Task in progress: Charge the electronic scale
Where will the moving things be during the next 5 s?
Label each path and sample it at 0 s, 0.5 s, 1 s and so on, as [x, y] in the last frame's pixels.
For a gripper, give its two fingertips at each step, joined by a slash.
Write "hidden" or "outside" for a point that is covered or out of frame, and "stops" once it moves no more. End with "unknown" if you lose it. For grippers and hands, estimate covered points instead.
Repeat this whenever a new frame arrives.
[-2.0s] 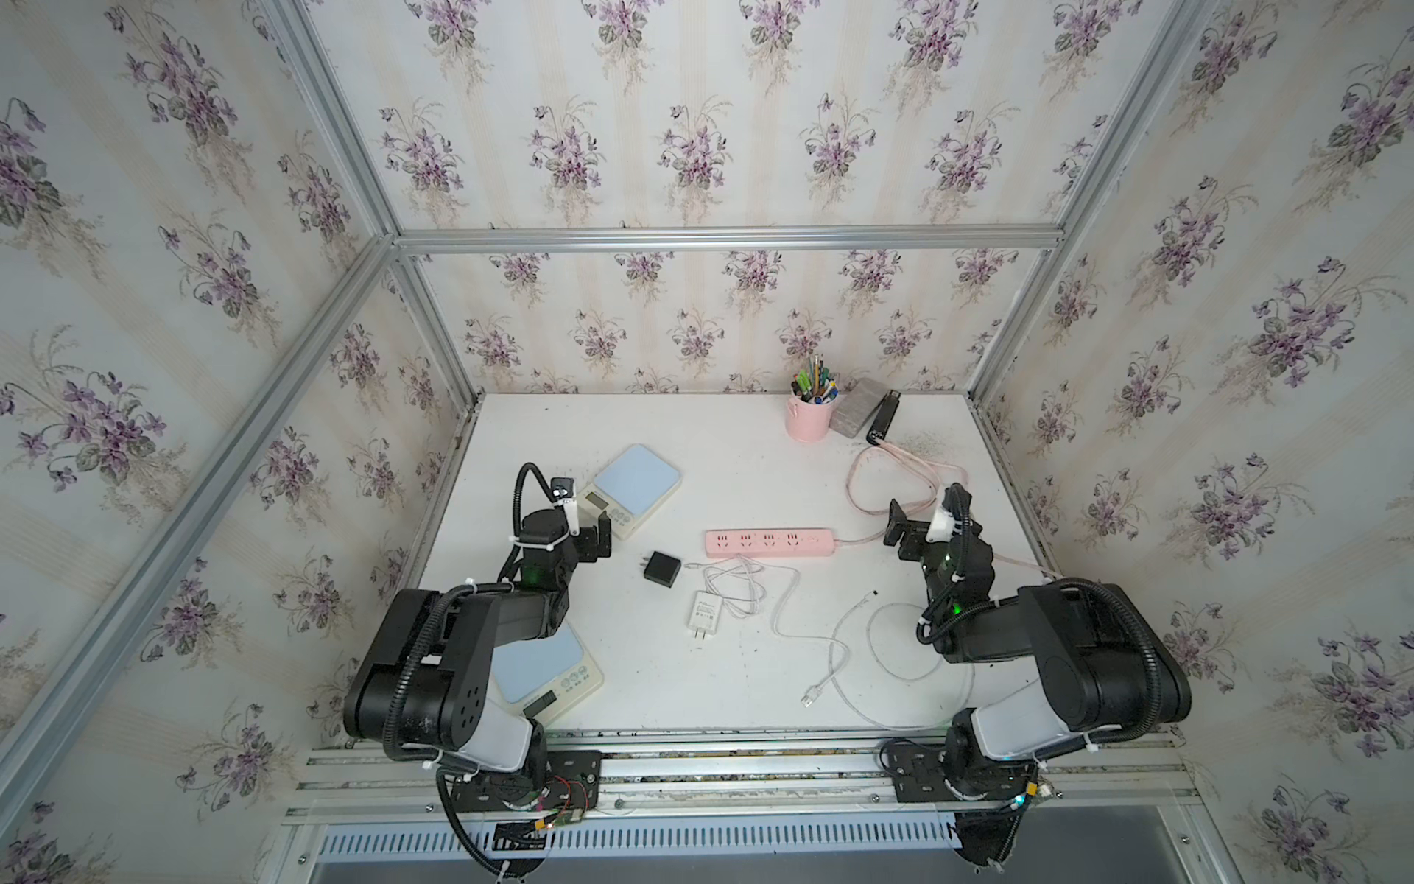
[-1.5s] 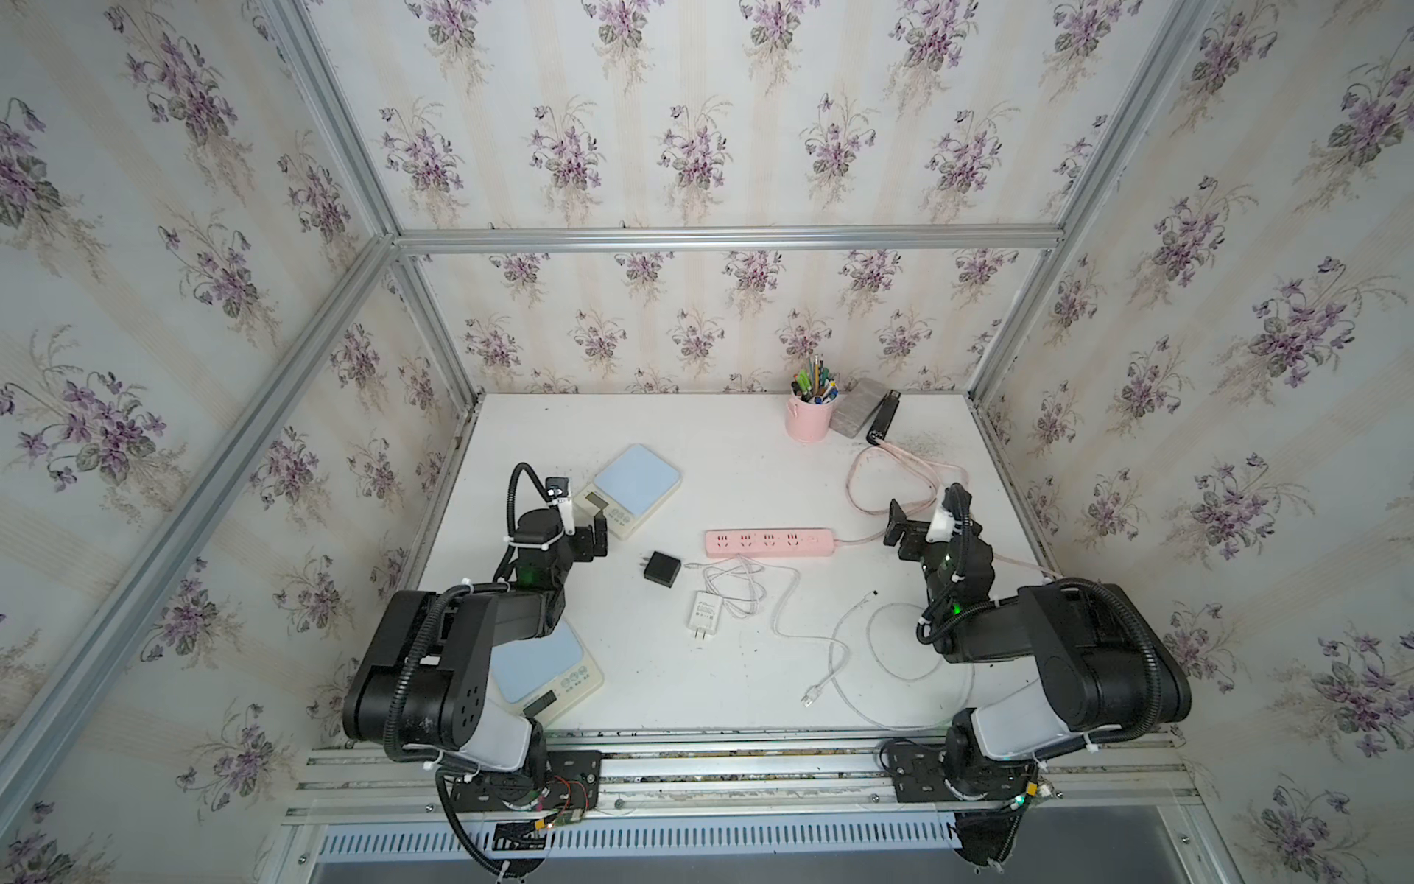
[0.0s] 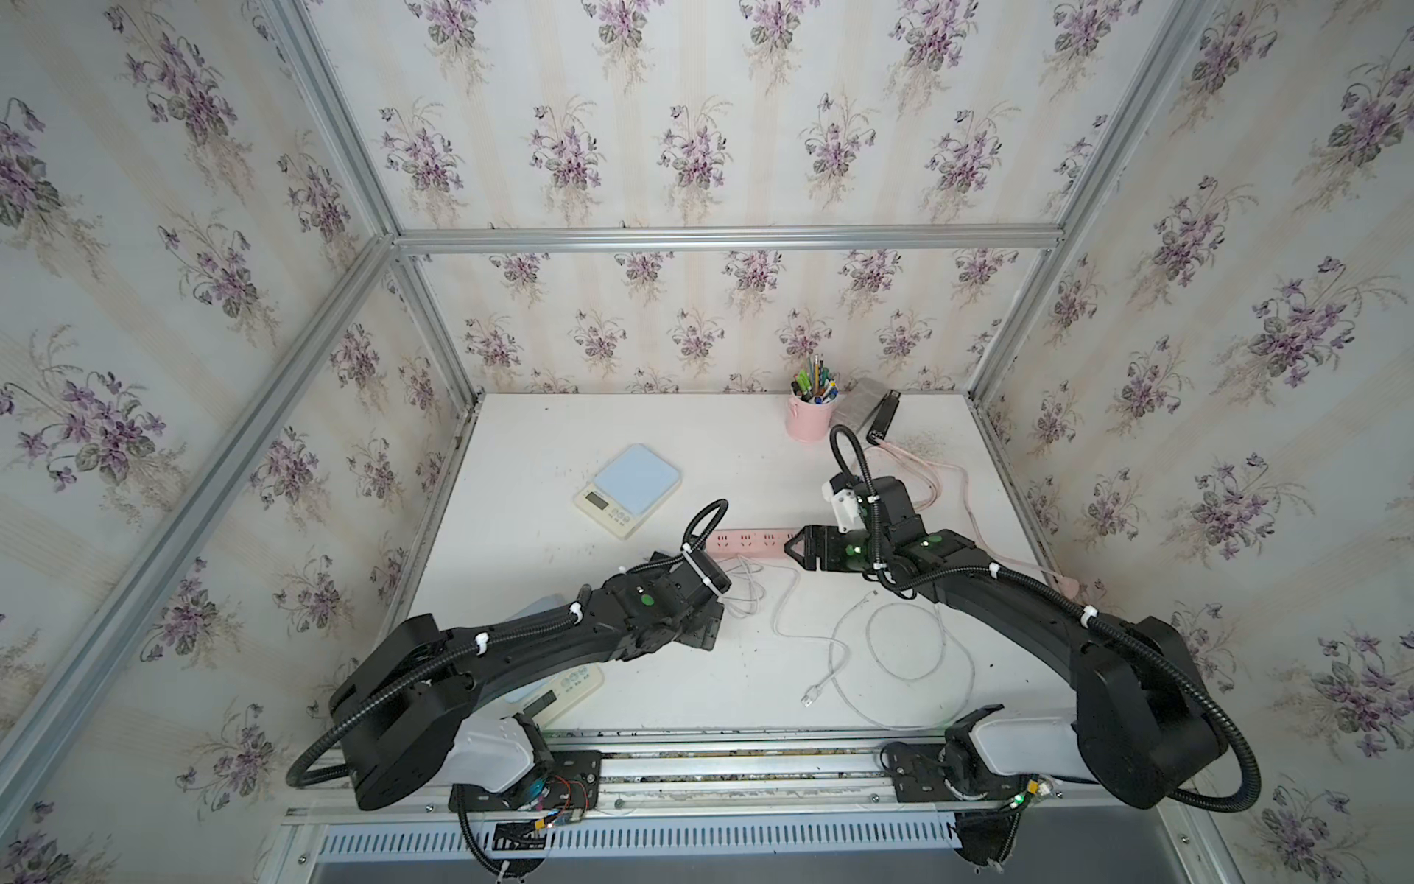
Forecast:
white charger adapter: hidden hidden hidden [758, 572] [756, 570] [746, 534] [728, 517] [725, 513] [732, 516] stops
robot's left gripper: [659, 602]/[709, 618] [697, 611]/[720, 620] [711, 579]/[733, 595] [738, 562]/[758, 582] [733, 556]/[760, 585] [674, 549]/[719, 557] [682, 547]/[713, 538] [690, 549]/[717, 538] [706, 536]/[729, 525] [710, 535]/[732, 524] [718, 532]/[740, 520]
robot's right gripper: [787, 547]/[823, 549] [778, 559]/[810, 563] [758, 554]/[781, 560] [747, 565]/[762, 571] [751, 570]/[757, 570] [736, 500]/[744, 494] [719, 521]/[722, 511] [734, 514]/[735, 503] [747, 521]/[748, 511] stops

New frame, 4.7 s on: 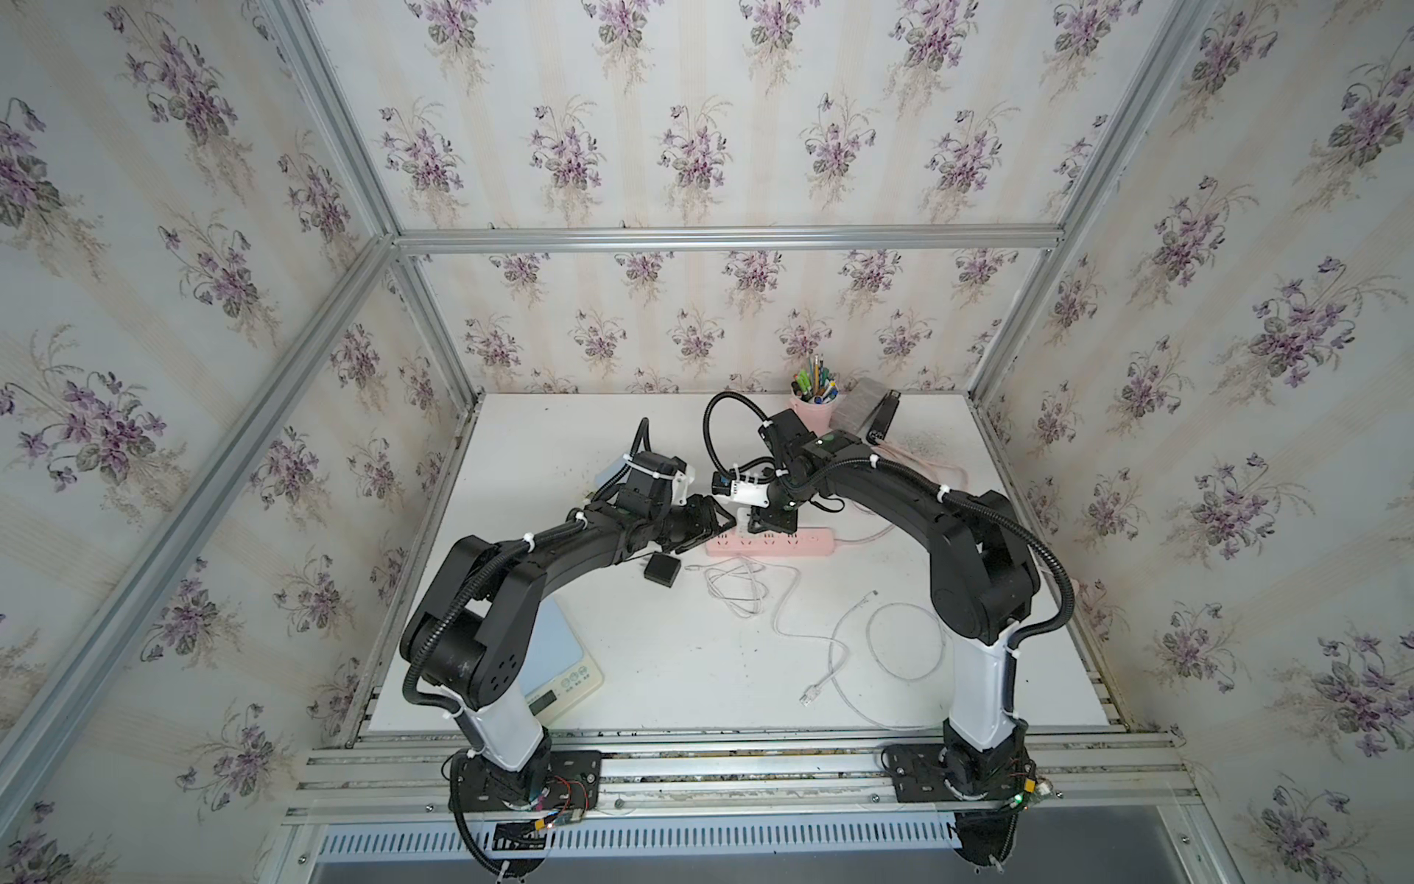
robot's left gripper: [712, 533]/[734, 522] [719, 531]/[741, 519] [715, 539]/[734, 526] [720, 535]/[736, 519] [726, 506]/[739, 493] [726, 522]/[739, 513] [727, 521]/[740, 513] [709, 512]/[731, 504] [754, 607]/[782, 631] [792, 675]/[812, 705] [804, 674]/[811, 683]
robot's right gripper: [751, 529]/[752, 518] [749, 528]/[750, 517] [739, 530]/[740, 519] [742, 531]/[743, 521] [747, 531]/[748, 520] [744, 532]/[745, 522] [742, 530]/[746, 514] [754, 506]/[774, 477] [849, 528]/[883, 532] [851, 556]/[876, 568] [843, 585]/[864, 600]

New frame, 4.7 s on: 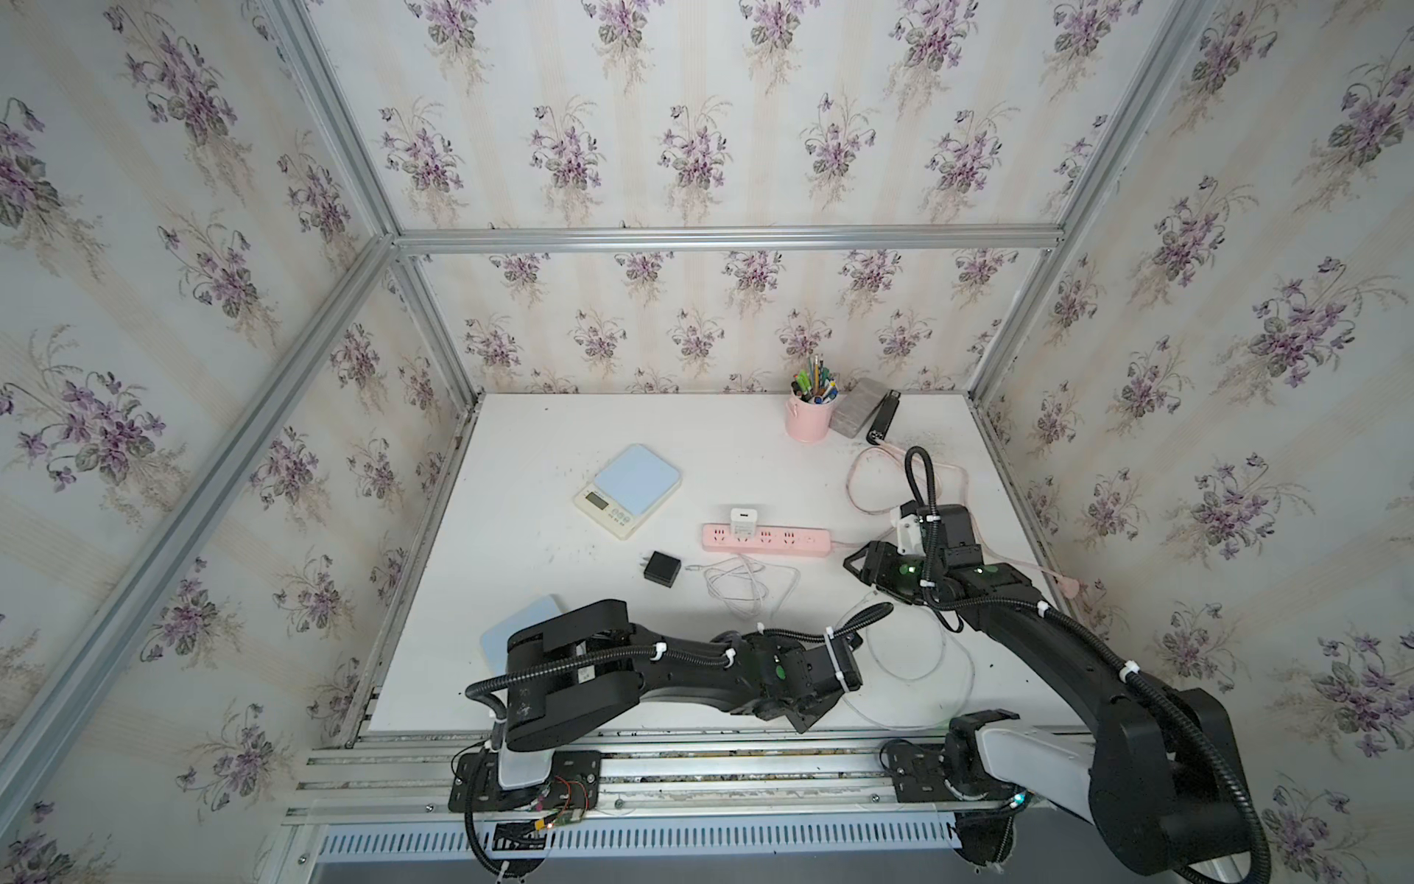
white USB cable: [769, 610] [764, 603] hidden hidden [753, 564] stops
robot's left gripper: [798, 675]/[814, 696] [797, 666]/[802, 673] [788, 620]/[794, 626] [780, 589]/[801, 607] [730, 562]/[756, 580] [769, 561]/[781, 573] [775, 554]/[781, 559] [773, 552]/[774, 553] [773, 551]/[773, 552] [780, 556]/[781, 557] [742, 536]/[758, 554]
robot's right gripper: [847, 563]/[870, 575] [841, 591]/[860, 608] [804, 589]/[818, 608] [781, 555]/[782, 556] [775, 513]/[776, 513] [773, 509]/[774, 510] [771, 511]/[772, 511] [771, 520]/[775, 520] [779, 532]/[780, 527] [775, 541]/[774, 538] [777, 529]/[778, 528]

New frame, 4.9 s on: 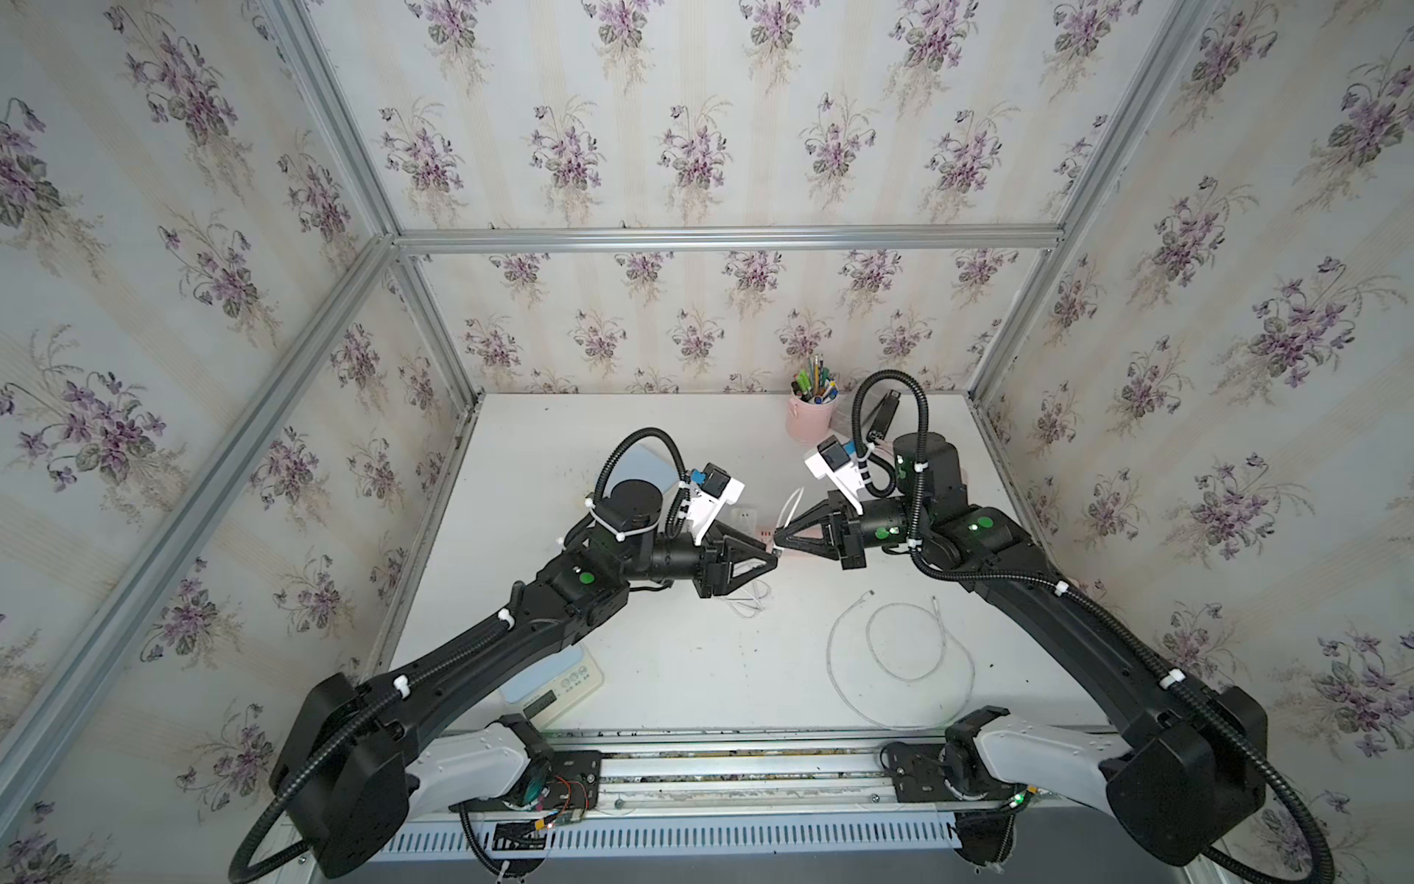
robot's left gripper: [764, 547]/[775, 561] [696, 529]/[717, 536] [700, 533]/[720, 538] [706, 541]/[722, 544] [726, 536]/[739, 536] [737, 526]/[752, 525] [712, 503]/[725, 497] stops
robot's right gripper: [777, 537]/[777, 536] [735, 511]/[736, 509] [708, 507]/[709, 505] [735, 500]/[735, 497] [739, 495]/[739, 493] [723, 490]/[723, 488] [732, 488]/[733, 486] [735, 497]/[735, 495] [740, 510]/[740, 508] stops

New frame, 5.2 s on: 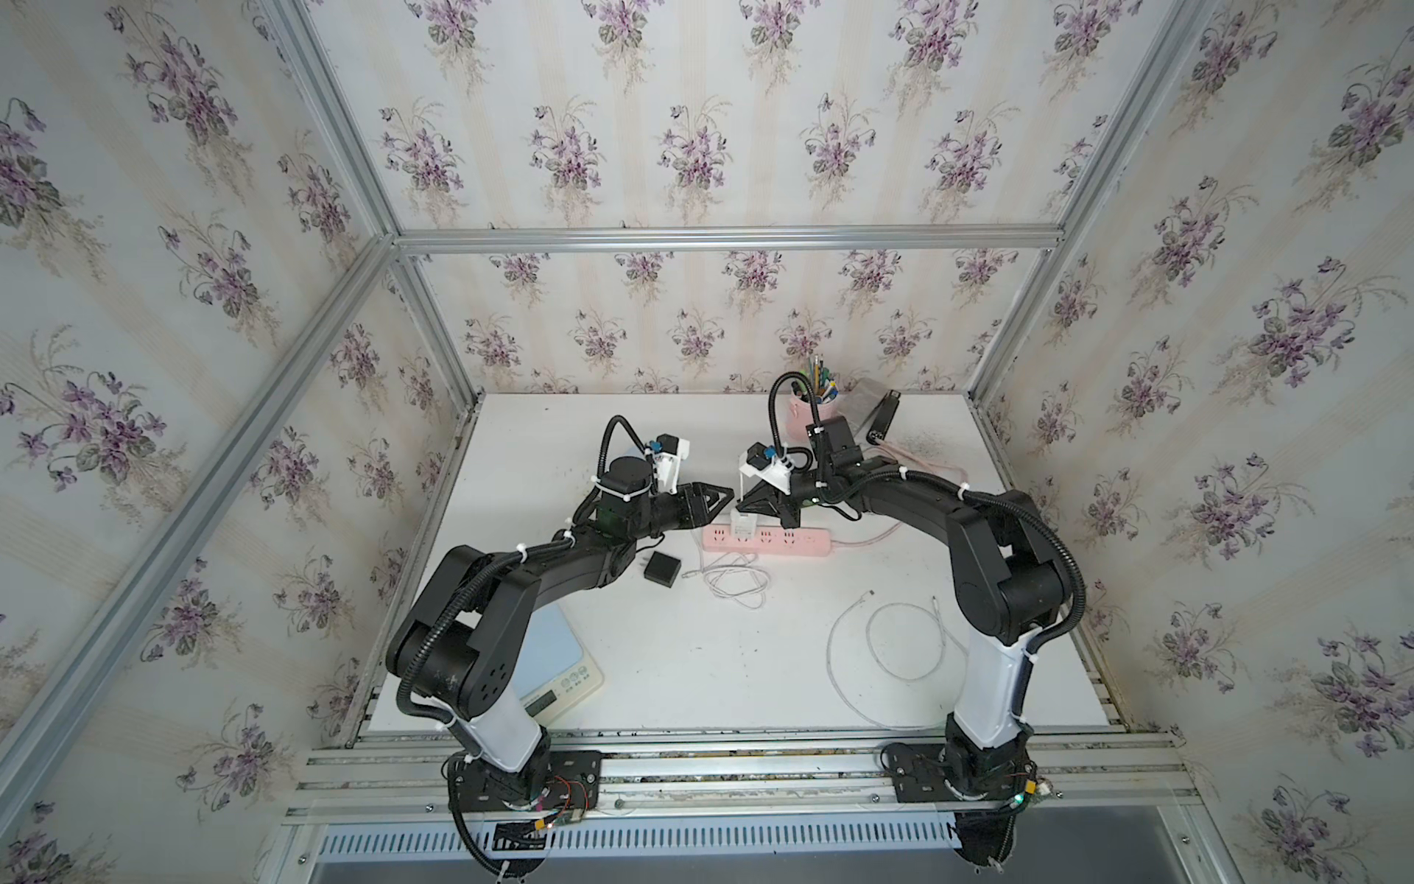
robot's left gripper: [719, 496]/[733, 494] [723, 494]/[736, 493] [720, 500]/[734, 498] [720, 503]/[733, 501] [710, 490]/[727, 492] [701, 479]/[728, 496] [730, 482]/[753, 499] [747, 479]/[758, 488] [739, 483]/[744, 486] [731, 500]/[735, 503] [740, 515]/[743, 517]
robot's right gripper: [738, 507]/[739, 505] [740, 511]/[741, 509] [745, 512]/[745, 510] [744, 517]/[744, 515] [745, 460]/[746, 458] [746, 448]/[748, 448] [750, 464]/[751, 465] [749, 472]/[750, 473] [755, 464]/[769, 469] [785, 486]/[805, 457] [751, 503]/[758, 464]

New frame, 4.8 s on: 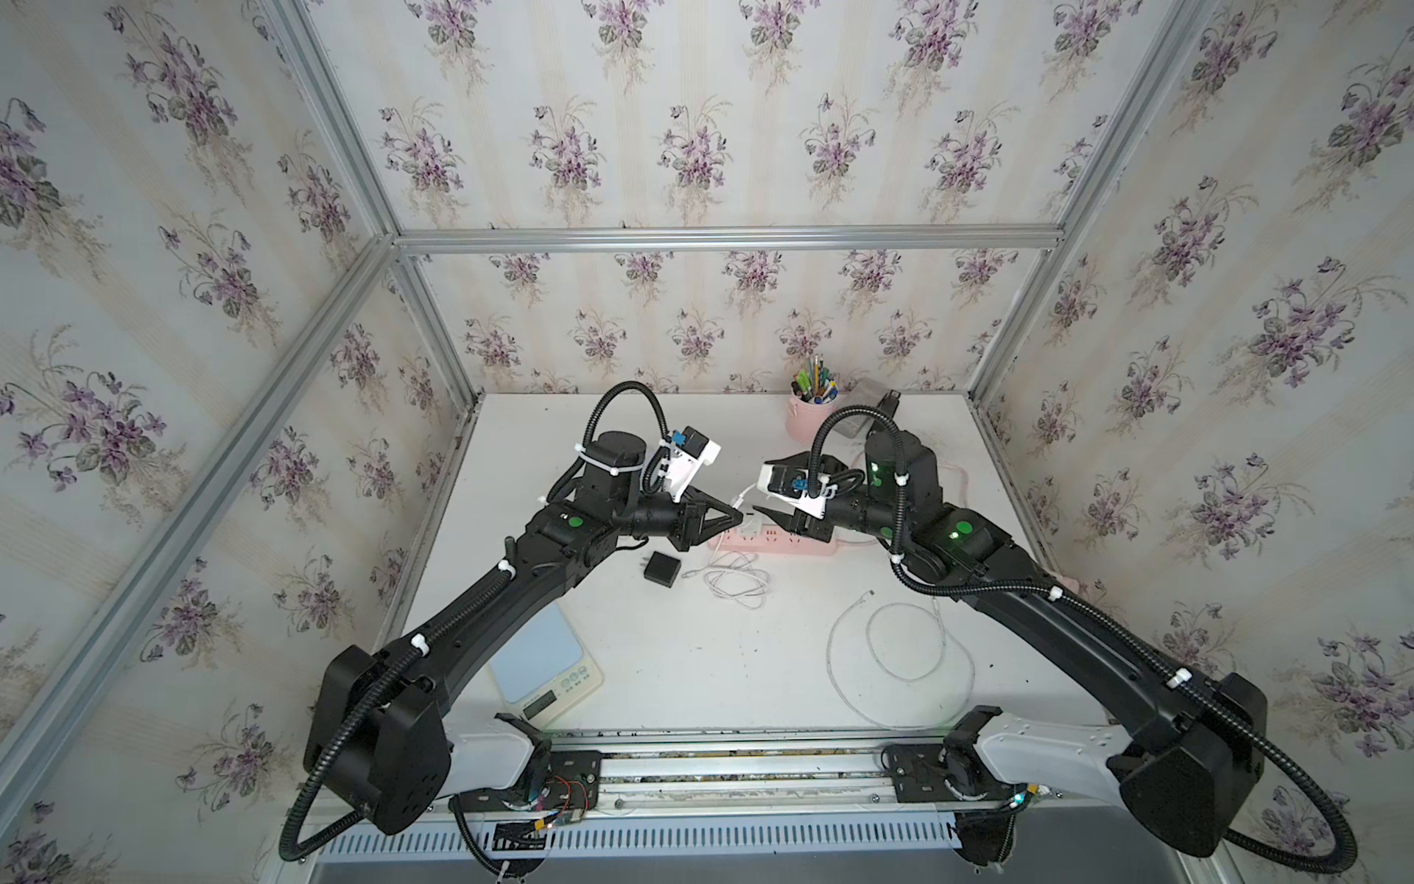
robot's left gripper: [737, 514]/[740, 516] [743, 520]/[745, 523] [704, 511]/[722, 533] [721, 505]/[733, 528] [731, 523]/[735, 533] [740, 529]/[741, 531] [751, 516]/[752, 518] [756, 509]/[756, 511] [705, 482]/[723, 502] [691, 499]/[713, 509] [691, 524]/[714, 528]
robot's right gripper: [755, 506]/[766, 465] [749, 500]/[751, 477] [758, 511]/[758, 509] [760, 534]/[760, 532] [758, 536]/[759, 534] [778, 533]/[786, 502] [774, 528]/[771, 505] [767, 508]/[766, 506] [751, 474]/[752, 472] [737, 498]/[738, 496] [745, 507]/[745, 504]

